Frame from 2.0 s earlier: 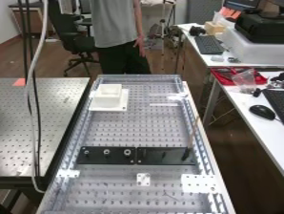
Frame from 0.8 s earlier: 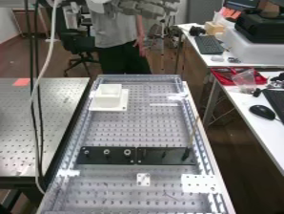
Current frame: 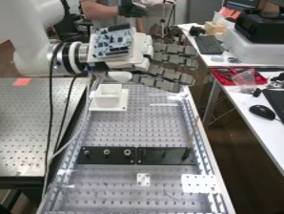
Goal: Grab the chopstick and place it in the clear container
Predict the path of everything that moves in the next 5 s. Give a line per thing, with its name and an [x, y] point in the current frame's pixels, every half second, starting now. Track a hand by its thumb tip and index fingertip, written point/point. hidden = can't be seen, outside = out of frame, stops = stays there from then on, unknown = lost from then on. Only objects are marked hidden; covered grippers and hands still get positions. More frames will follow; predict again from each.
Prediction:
five-fingered robot hand: [162, 44]/[196, 52] [169, 65]/[199, 72] [177, 85]/[203, 93] [184, 106]/[206, 113] [188, 113]/[205, 119] [189, 115]/[204, 120] [189, 117]/[203, 123] [189, 117]/[202, 122] [190, 117]/[203, 121] [193, 115]/[199, 118] [193, 115]/[199, 118]
human hand in black glove on the left: [145, 7]/[148, 13] [149, 12]/[152, 19] [154, 18]/[156, 25] [159, 23]/[160, 30] [161, 25]/[161, 32] [161, 26]/[161, 33] stops

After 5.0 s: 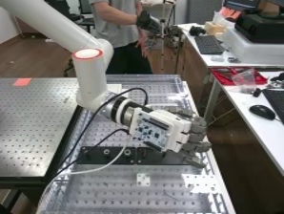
five-fingered robot hand: [193, 115]/[199, 118] [193, 116]/[199, 118] [194, 117]/[203, 120] [193, 118]/[205, 122] [192, 116]/[202, 120] [193, 116]/[204, 120] [193, 114]/[206, 118] [193, 114]/[204, 118] [193, 115]/[204, 119] [194, 117]/[202, 121] [194, 117]/[202, 121]

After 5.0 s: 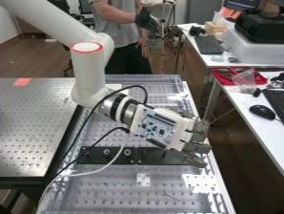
wooden chopstick: hidden hidden [197, 128] [198, 120] [202, 107] [201, 92] [185, 71] [167, 59] [165, 69] [164, 80] [162, 89]
five-fingered robot hand: [194, 117]/[202, 121] [195, 117]/[203, 120] [197, 113]/[205, 117] [198, 98]/[207, 100] [199, 77]/[209, 75] [197, 56]/[207, 50] [181, 37]/[191, 30] [165, 37]/[173, 31] [166, 51]/[173, 46] [166, 65]/[173, 62] [167, 77]/[172, 75]
human hand in black glove on the left: [159, 25]/[158, 32] [160, 25]/[158, 31] [161, 22]/[159, 27] outside outside outside outside outside outside outside [148, 2]/[146, 6]

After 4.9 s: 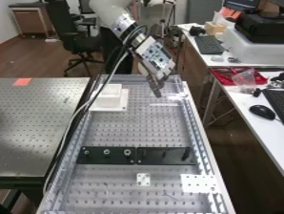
wooden chopstick: [162, 88] [162, 93] [162, 95] [164, 98] stops
five-fingered robot hand: [167, 77]/[172, 75] [168, 80]/[173, 78] [169, 82]/[175, 80] [168, 81]/[178, 81] [166, 76]/[180, 76] [158, 68]/[175, 66] [152, 54]/[173, 53] [163, 39]/[193, 46] [170, 35]/[202, 38] [177, 31]/[210, 31] [184, 27]/[218, 23]

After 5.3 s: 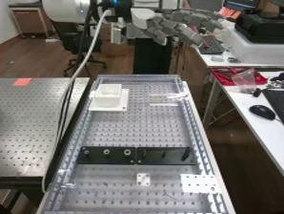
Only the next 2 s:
five-fingered robot hand: [189, 24]/[223, 19] [189, 23]/[223, 17] [189, 22]/[224, 16] [188, 21]/[224, 15] [188, 20]/[224, 13]

